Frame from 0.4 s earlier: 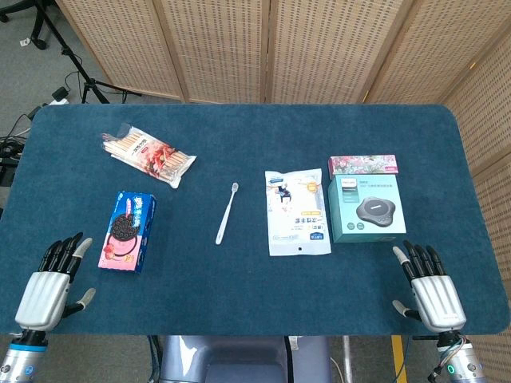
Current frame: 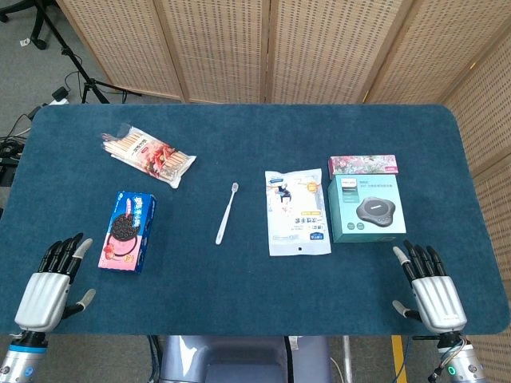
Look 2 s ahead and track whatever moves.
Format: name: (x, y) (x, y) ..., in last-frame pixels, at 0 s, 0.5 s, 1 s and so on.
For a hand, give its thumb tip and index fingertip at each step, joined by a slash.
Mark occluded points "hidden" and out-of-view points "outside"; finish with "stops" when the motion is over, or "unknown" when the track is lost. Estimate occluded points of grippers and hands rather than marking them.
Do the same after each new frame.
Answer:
right robot hand: (394, 302)/(394, 248) (394, 302)/(394, 249) (396, 302)/(397, 248) (392, 291)/(391, 241) (388, 269)/(379, 234)

